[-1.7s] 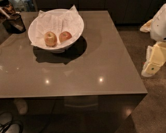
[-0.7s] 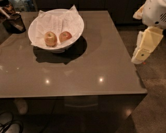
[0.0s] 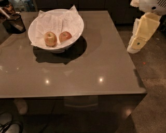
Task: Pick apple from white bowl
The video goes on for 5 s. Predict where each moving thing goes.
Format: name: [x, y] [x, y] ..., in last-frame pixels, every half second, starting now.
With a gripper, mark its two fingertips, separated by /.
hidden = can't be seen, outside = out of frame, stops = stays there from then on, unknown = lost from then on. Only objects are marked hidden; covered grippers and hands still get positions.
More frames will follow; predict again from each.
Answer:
robot gripper with yellow fingers: [133, 52]/[136, 34] [122, 47]/[126, 30] [112, 38]/[115, 22] [102, 31]/[105, 15] [97, 30]/[99, 14] [89, 28]/[91, 12] [87, 28]/[89, 12] [84, 27]/[85, 12] [76, 25]/[77, 11] [73, 22]/[74, 10] [71, 23]/[72, 10]

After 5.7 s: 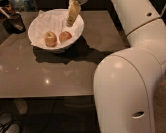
robot gripper with yellow fingers: [69, 25]/[70, 13] [68, 24]/[69, 12] [67, 25]/[68, 14] [66, 28]/[68, 17] [66, 31]/[67, 19] [66, 33]/[67, 21] [65, 34]/[67, 23] [65, 36]/[67, 25] [64, 37]/[66, 26] [64, 39]/[66, 28] [64, 40]/[66, 29]

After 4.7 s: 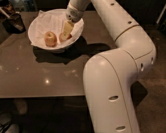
red apple: [66, 38] [66, 38] [66, 38] [66, 38] [66, 38] [66, 38] [66, 38] [65, 37] [65, 36] [63, 31] [61, 29]
robot gripper with yellow fingers: [64, 39]/[66, 28] [64, 40]/[66, 29] [63, 41]/[66, 30] [63, 42]/[66, 31] [63, 43]/[66, 32] [64, 43]/[67, 33] [64, 42]/[66, 34] [64, 42]/[66, 34] [63, 41]/[65, 32] [62, 37]/[64, 29] [60, 34]/[62, 25]

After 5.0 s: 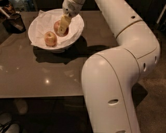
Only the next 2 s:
red apple: [61, 29] [61, 27] [64, 29] [63, 27] [59, 22]
robot gripper with yellow fingers: [60, 34]/[62, 25] [61, 33]/[63, 24] [64, 35]/[66, 26] [62, 34]/[64, 24] [58, 29]/[60, 18]

